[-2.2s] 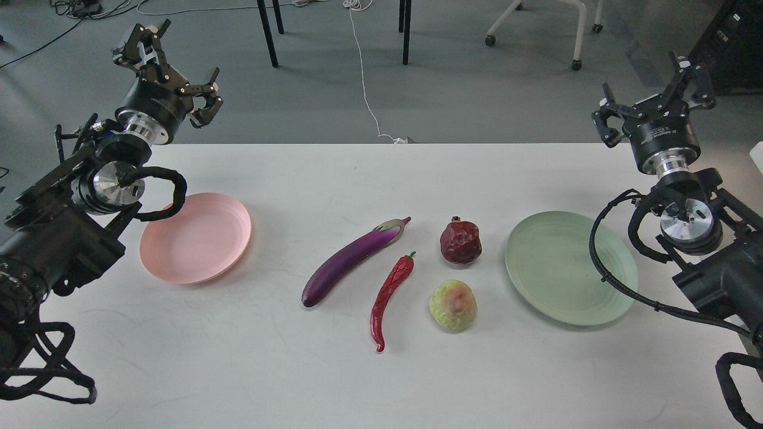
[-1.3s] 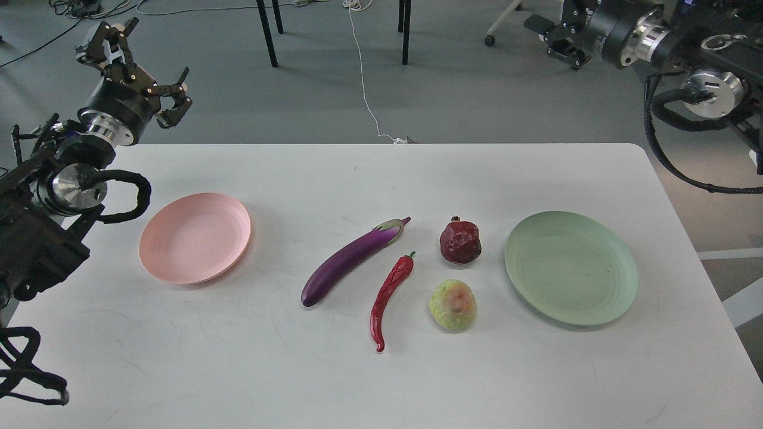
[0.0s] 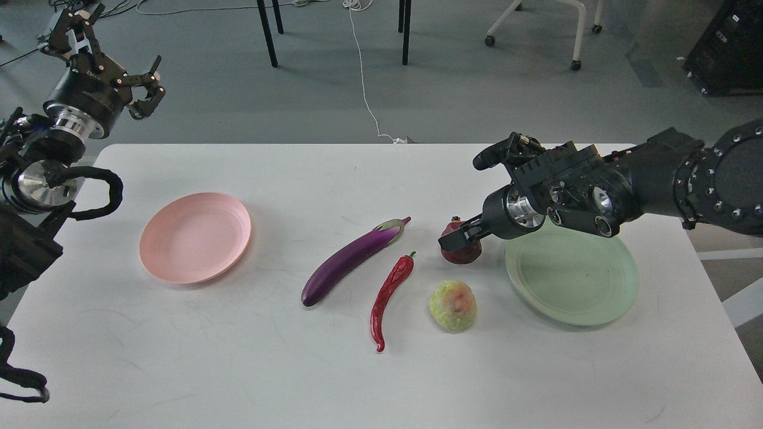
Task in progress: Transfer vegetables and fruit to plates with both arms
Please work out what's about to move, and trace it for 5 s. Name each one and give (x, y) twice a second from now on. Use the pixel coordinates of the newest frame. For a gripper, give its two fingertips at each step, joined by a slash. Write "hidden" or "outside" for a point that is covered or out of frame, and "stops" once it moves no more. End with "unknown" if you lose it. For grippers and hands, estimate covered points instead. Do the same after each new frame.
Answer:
dark red pomegranate: (460, 242) (483, 228) (543, 224) (570, 244) hidden hidden (570, 242) stops
yellow-green round fruit: (453, 305) (453, 305) (453, 305) (454, 305) (455, 305) (457, 305) (461, 247) (511, 263) (554, 287) stops
robot's left gripper: (97, 9)/(152, 54) (93, 9)/(148, 54) (90, 9)/(145, 55) (94, 21)/(148, 65) (88, 17)/(142, 62) (78, 13)/(135, 58) (80, 17)/(135, 62) (80, 16)/(136, 62) (84, 19)/(139, 64) (178, 38)/(207, 89) (320, 120)/(299, 148)
robot's right gripper: (445, 240)/(474, 226) (463, 209)/(482, 200) (552, 229)/(578, 218) (553, 228)/(592, 213) (435, 263)/(472, 254) (439, 304)/(464, 292) (452, 248)/(471, 238) (550, 270)/(577, 257) (555, 271)/(594, 258) (501, 44)/(531, 66) outside/(560, 13)

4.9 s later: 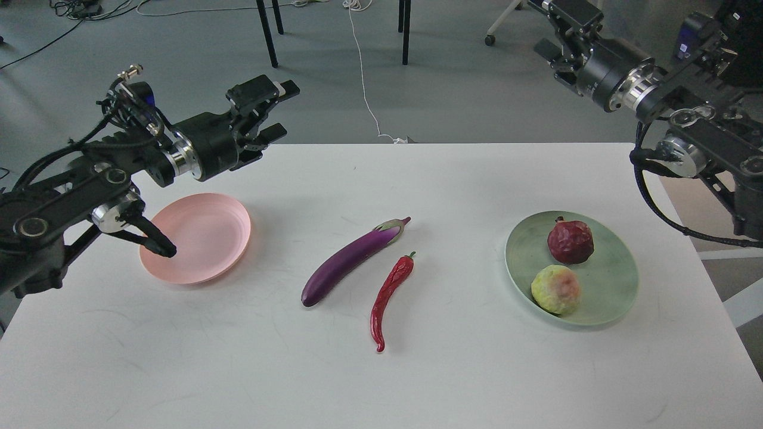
purple eggplant: (352, 259) (352, 259) (352, 259) (351, 258) (305, 247) (207, 229) (197, 231) (188, 232) stops
red chili pepper: (387, 297) (387, 297) (387, 297) (387, 297) (387, 297) (387, 297) (387, 297) (387, 297) (387, 297) (385, 296) (337, 273)
robot's left gripper: (301, 98)/(288, 135) (358, 221)/(326, 200) (379, 266)/(354, 238) (355, 268)/(344, 257) (322, 235)/(316, 230) (195, 240)/(183, 236) (200, 239)/(169, 229) (282, 189)/(254, 173) (404, 285)/(379, 258) (393, 298)/(385, 289) (369, 277)/(366, 274)
robot's right gripper: outside/(545, 28) outside/(608, 39) (655, 51)/(605, 92) (652, 60)/(602, 99) (654, 59)/(604, 98) (656, 61)/(606, 100) (657, 61)/(607, 100) (698, 68)/(645, 107) (720, 83)/(664, 119) stops

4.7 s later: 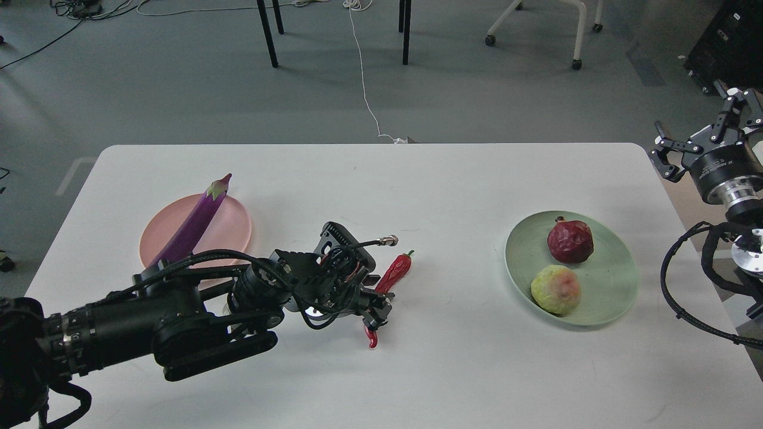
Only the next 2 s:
red chili pepper: (383, 294) (294, 252) (230, 235) (211, 241) (211, 242)
robot's left gripper: (386, 293)/(383, 289) (311, 240)/(308, 236) (232, 231)/(221, 224) (231, 230)/(190, 210) (197, 84)/(182, 122)
robot's right gripper: (720, 82)/(663, 118) (722, 82)/(665, 119) (713, 83)/(658, 119) (716, 91)/(661, 127) (738, 66)/(676, 101)

